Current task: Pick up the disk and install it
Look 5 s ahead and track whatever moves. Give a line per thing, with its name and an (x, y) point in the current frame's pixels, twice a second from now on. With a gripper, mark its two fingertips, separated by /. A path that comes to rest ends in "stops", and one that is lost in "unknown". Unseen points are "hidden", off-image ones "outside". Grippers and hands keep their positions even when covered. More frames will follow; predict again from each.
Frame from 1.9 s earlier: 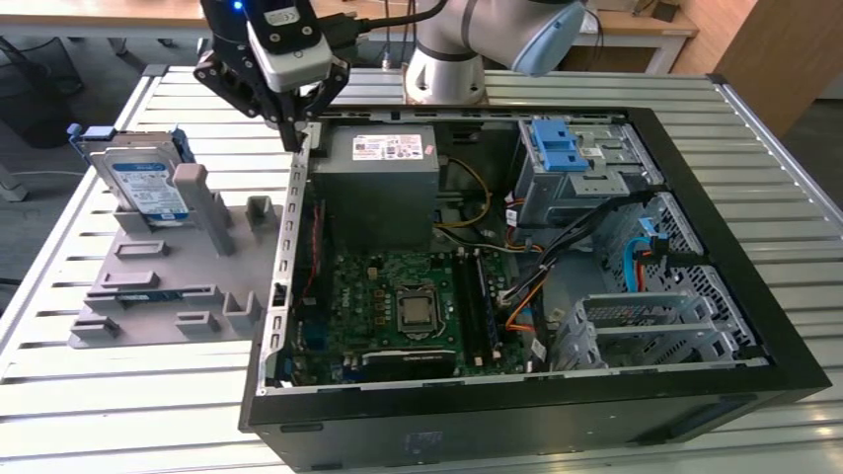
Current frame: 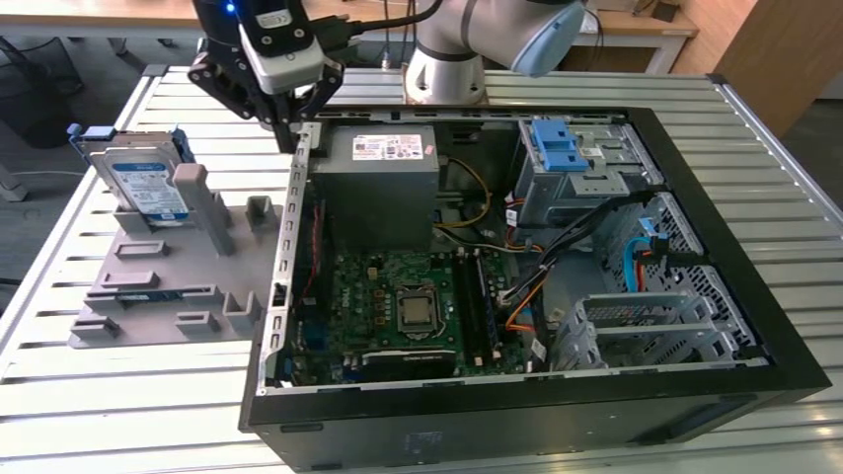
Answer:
gripper: (294, 151)/(293, 151) (287, 152)/(287, 152) (282, 151)/(282, 151) (281, 150)/(280, 150) stops

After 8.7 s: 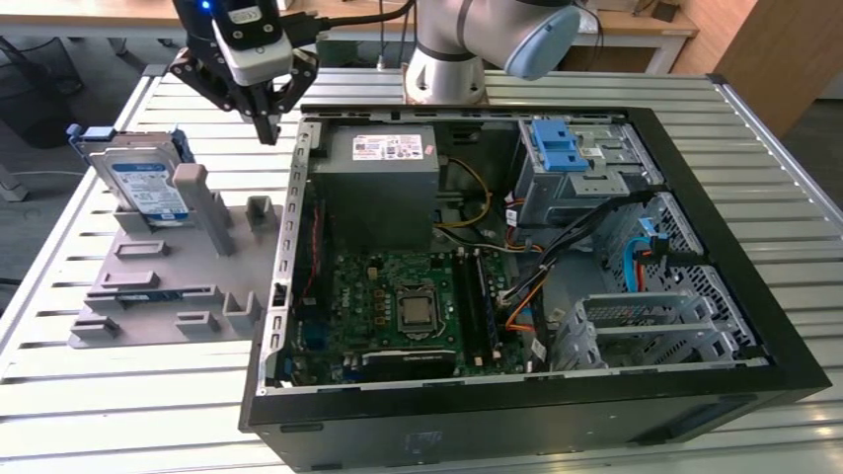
gripper: (275, 143)/(274, 143) (274, 143)/(274, 143) (274, 143)/(273, 143) (270, 141)/(270, 141) (264, 136)/(264, 136) (260, 134)/(259, 134) (254, 134)/(253, 134) (246, 131)/(245, 131) (231, 126)/(230, 126) (215, 125)/(215, 124) (211, 119)/(210, 119)

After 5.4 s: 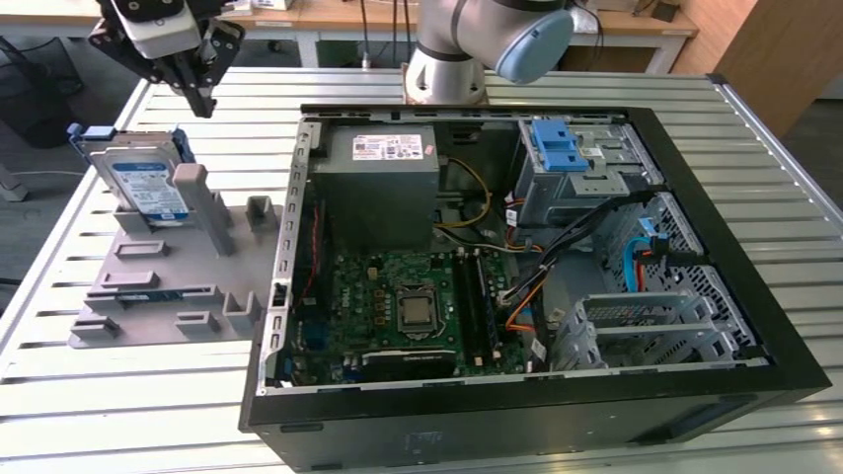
gripper: (209, 116)/(209, 116) (208, 122)/(207, 122) (199, 123)/(199, 123) (186, 126)/(185, 126) (171, 128)/(170, 128) (151, 131)/(151, 131) (136, 132)/(135, 132) (126, 132)/(125, 132) (112, 131)/(111, 131) (103, 130)/(102, 130) (100, 129)/(100, 129)

